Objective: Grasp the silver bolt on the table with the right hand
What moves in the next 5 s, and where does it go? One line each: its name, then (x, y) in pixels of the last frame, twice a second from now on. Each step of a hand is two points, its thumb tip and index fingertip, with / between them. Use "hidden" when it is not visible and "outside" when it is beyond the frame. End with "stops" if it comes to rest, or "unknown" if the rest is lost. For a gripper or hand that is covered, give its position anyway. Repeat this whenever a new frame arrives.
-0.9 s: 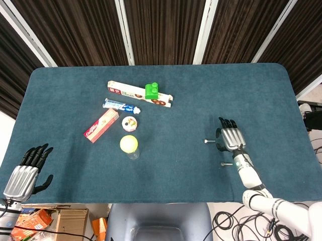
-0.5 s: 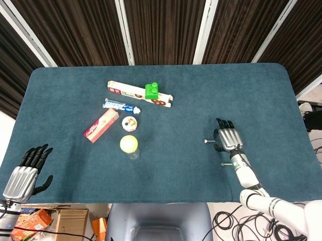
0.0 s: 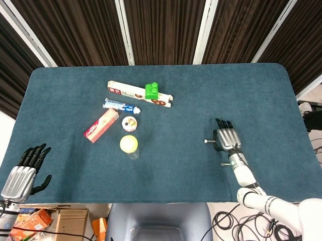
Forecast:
silver bolt: (226, 164) (226, 164) (226, 164) (226, 164) (226, 164) (226, 164) (226, 164) (225, 164) (222, 162) (219, 161) (217, 161)
right robot hand: (214, 143)/(214, 140) (212, 142)/(213, 139) (208, 140)/(209, 136) (206, 140)/(205, 133) (226, 155)/(224, 147) (230, 164)/(228, 158) (230, 166)/(229, 162) (229, 165)/(229, 162) (226, 164)/(225, 160) (222, 162)/(222, 159) (219, 162)/(218, 159)

